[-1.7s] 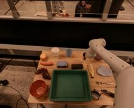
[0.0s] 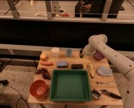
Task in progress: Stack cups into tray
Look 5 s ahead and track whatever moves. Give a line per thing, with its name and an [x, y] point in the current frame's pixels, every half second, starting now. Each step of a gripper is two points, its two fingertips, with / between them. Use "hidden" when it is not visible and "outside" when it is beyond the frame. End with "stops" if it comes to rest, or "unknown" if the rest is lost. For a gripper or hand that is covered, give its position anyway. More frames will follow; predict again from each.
dark metal cup: [82, 54] [81, 54] [80, 54] [78, 55] [77, 55] [76, 55] [75, 56] [73, 56] [73, 57] [72, 56] [71, 55]
robot's right gripper: [82, 56]/[81, 55] [80, 57]/[79, 56] [78, 58]/[77, 56] [77, 59]/[75, 56] [77, 59]/[74, 56] [76, 58]/[74, 57] [75, 59]/[74, 57] [75, 60]/[71, 57] [74, 60]/[72, 58] [73, 59]/[72, 58] [71, 58]/[70, 57]

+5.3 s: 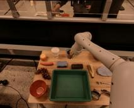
dark metal cup: [70, 54] [68, 52] [66, 50] [66, 48] [66, 48] [67, 47] [68, 47] [68, 48] [68, 48] [68, 48] [68, 50]
robot's right gripper: [70, 57]/[69, 56] [68, 55]/[68, 54] [66, 53]/[66, 52] [66, 51]/[65, 50] [67, 50]/[66, 49] [68, 50]/[67, 49] [68, 49]/[68, 49] [69, 50]/[69, 49] [69, 50]/[68, 49] [70, 51]/[65, 48] [72, 53]/[63, 46]

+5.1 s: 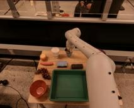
robot's right gripper: [72, 53]/[63, 46] [72, 53]/[63, 46] [72, 53]/[63, 46] [73, 54]/[65, 46] [74, 54]/[65, 46] [74, 54]/[66, 46] [74, 56]/[66, 48] [73, 57]/[65, 49] [72, 58]/[64, 50] [73, 57]/[65, 49] [73, 57]/[66, 49]

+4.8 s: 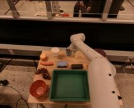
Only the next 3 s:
robot's right gripper: [73, 57]/[66, 49] [73, 57]/[66, 49] [73, 58]/[66, 50] [72, 58]/[66, 52] [69, 56]/[67, 54] [68, 55]/[68, 54] [69, 53]/[69, 53]

